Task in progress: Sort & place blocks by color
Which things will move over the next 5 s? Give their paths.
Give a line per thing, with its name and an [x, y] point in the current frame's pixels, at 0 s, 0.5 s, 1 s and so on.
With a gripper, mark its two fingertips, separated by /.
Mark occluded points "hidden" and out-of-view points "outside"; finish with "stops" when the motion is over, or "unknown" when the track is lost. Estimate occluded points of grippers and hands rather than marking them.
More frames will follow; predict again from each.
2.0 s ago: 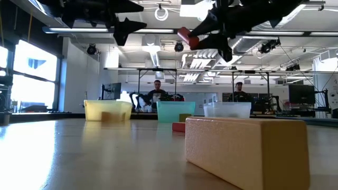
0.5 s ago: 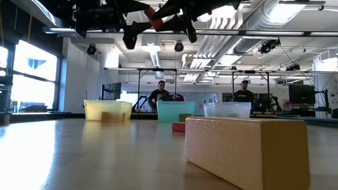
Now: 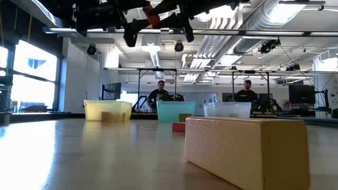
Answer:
red cylinder block: [152, 15] [149, 14] [142, 38] [135, 64] [126, 81] [117, 94] hidden hidden hidden hidden hidden
robot's left gripper: [155, 20]/[151, 4] [155, 17]/[152, 6] [154, 17]/[152, 11] [142, 61]/[143, 58] [125, 78]/[128, 77] [121, 80]/[125, 80] [125, 78]/[130, 77] [142, 62]/[146, 56] [154, 46]/[155, 38] [156, 40]/[157, 29] [156, 41]/[157, 30]
robot's right gripper: [150, 16]/[152, 21] [147, 15]/[149, 20] [147, 17]/[152, 29] [166, 45]/[174, 58] [197, 63]/[209, 74] [240, 72]/[254, 79] [279, 74]/[293, 79] outside outside outside outside

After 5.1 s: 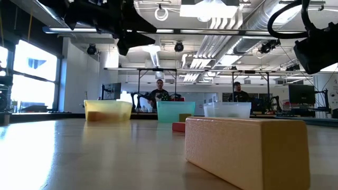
orange cube block: hidden [337, 119] [242, 97] [185, 82] [184, 79] [185, 82] [183, 90] [181, 90] hidden hidden hidden
robot's left gripper: [156, 42]/[157, 32] [154, 45]/[156, 38] [152, 48]/[155, 42] [152, 49]/[154, 44] [151, 50]/[154, 44] [150, 54]/[154, 45] [151, 43]/[155, 38] [162, 61]/[164, 58] [170, 75]/[170, 74] [182, 79]/[182, 79] [191, 93]/[190, 94]
robot's right gripper: outside outside [216, 91]/[222, 97] [178, 75]/[181, 79] [183, 75]/[185, 78] [182, 77]/[184, 79] [182, 92]/[184, 94] [178, 85]/[183, 87] [175, 74]/[182, 77] [175, 71]/[182, 75] [176, 73]/[184, 77]

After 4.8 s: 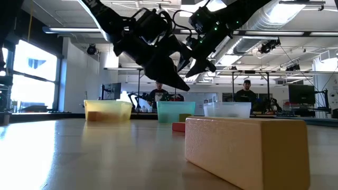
olive-yellow cube block: [185, 119] [185, 119] [185, 119] [185, 118] [182, 104] [181, 58] [181, 10] hidden hidden hidden hidden
robot's left gripper: [189, 89]/[189, 90] [190, 98]/[189, 99] [187, 121]/[185, 124] [188, 119]/[188, 121] [182, 107]/[182, 108] [183, 56]/[184, 55] [181, 10]/[183, 7] outside stops
robot's right gripper: [176, 73]/[184, 77] [177, 74]/[185, 78] [179, 76]/[187, 80] [177, 75]/[185, 80] [184, 71]/[190, 77] [191, 38]/[196, 48] [190, 2]/[191, 16] outside outside outside outside

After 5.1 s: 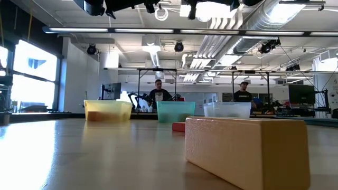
olive-yellow cube block: hidden hidden [173, 6] [186, 32] [213, 72] [225, 85] hidden hidden hidden hidden hidden
robot's left gripper: outside outside [177, 5]/outside [175, 11]/[178, 7] [175, 21]/[178, 15] [169, 46]/[171, 42] [165, 53]/[167, 49] [165, 54]/[167, 50] [160, 60]/[161, 56] [153, 66]/[154, 61] [150, 68]/[154, 61]
robot's right gripper: outside outside outside/[170, 2] [179, 29]/[180, 35] [213, 72]/[217, 74] [222, 97]/[225, 96] [223, 100]/[231, 100] [223, 84]/[234, 86] [215, 76]/[228, 80] [191, 76]/[201, 80] [195, 103]/[204, 105]

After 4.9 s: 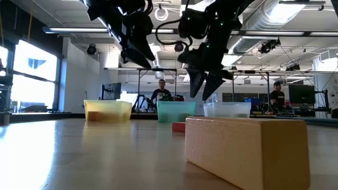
flat red block: hidden hidden hidden [201, 108] [194, 86] [177, 60] [169, 44] [167, 42] stops
robot's left gripper: [151, 68]/[154, 61] [150, 68]/[154, 61] [150, 69]/[154, 62] [149, 69]/[154, 61] [149, 67]/[156, 55] [156, 56]/[163, 39] [157, 55]/[163, 38] [160, 53]/[166, 38] [163, 49]/[167, 39] [163, 48]/[165, 42] [165, 48]/[168, 41]
robot's right gripper: [193, 98]/[203, 100] [200, 121]/[208, 120] [207, 129]/[211, 128] [208, 120]/[212, 120] [200, 87]/[204, 89] [179, 62]/[181, 64] [172, 47]/[174, 49] [170, 46]/[172, 48] stops

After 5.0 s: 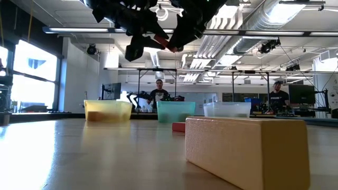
flat red block: [166, 43] [166, 46] [162, 54] [148, 73] [120, 84] [117, 110] hidden hidden hidden hidden hidden
robot's left gripper: [165, 48]/[168, 41] [166, 54]/[170, 44] [168, 53]/[169, 51] [152, 73]/[153, 72] [123, 84]/[124, 84] [116, 87]/[120, 87] [119, 88]/[125, 88] [126, 87]/[131, 86] [133, 78]/[138, 77] [140, 75]/[143, 72] [141, 74]/[143, 70]
robot's right gripper: [169, 48]/[170, 49] [170, 50]/[171, 51] [171, 51]/[172, 53] [174, 54]/[177, 55] [177, 57]/[180, 58] [178, 59]/[181, 61] [182, 62]/[187, 65] [203, 67]/[212, 73] [239, 67]/[252, 70] [307, 44]/[319, 52] outside

